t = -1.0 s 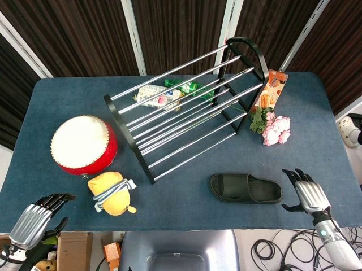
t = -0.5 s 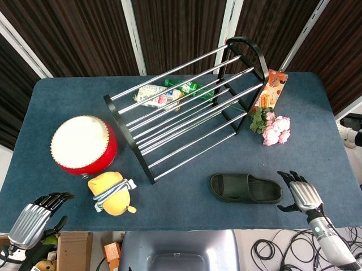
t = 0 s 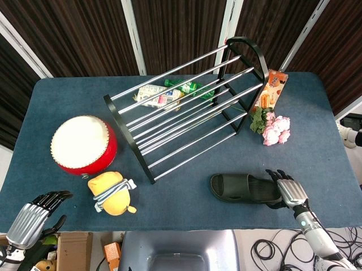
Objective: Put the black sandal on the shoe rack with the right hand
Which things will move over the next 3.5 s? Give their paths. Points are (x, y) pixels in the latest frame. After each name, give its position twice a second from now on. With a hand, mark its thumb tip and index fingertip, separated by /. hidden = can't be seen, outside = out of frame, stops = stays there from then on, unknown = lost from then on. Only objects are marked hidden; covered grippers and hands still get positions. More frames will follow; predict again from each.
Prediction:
black sandal: (246, 189) (242, 183) (228, 167) (217, 142) (211, 128) (202, 125) (199, 131) (198, 132)
right robot hand: (267, 204)/(266, 170) (263, 199)/(263, 173) (248, 186)/(251, 161) (232, 165)/(239, 142) (222, 152)/(231, 131) (213, 150)/(223, 130) (211, 150)/(224, 129) (209, 151)/(224, 129)

